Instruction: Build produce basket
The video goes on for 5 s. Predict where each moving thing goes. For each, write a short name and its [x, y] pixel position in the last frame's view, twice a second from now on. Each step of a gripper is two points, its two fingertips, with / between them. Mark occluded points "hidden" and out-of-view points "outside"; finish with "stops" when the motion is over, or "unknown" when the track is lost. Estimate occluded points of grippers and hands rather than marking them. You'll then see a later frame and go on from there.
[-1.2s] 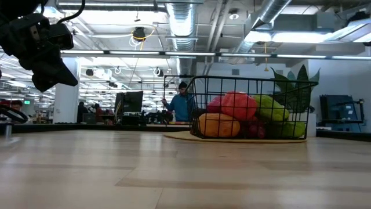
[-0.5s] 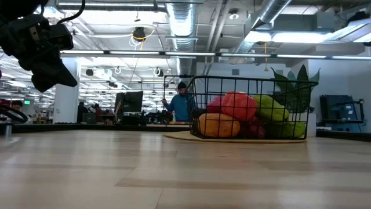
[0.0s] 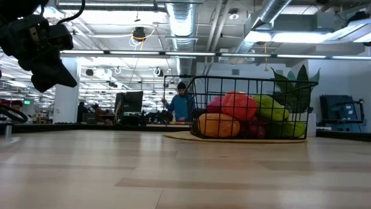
robot's right gripper: outside outside outside [339, 1]/[339, 1] [351, 23]/[351, 23] [308, 54]/[308, 54] [292, 67]/[291, 67] stops

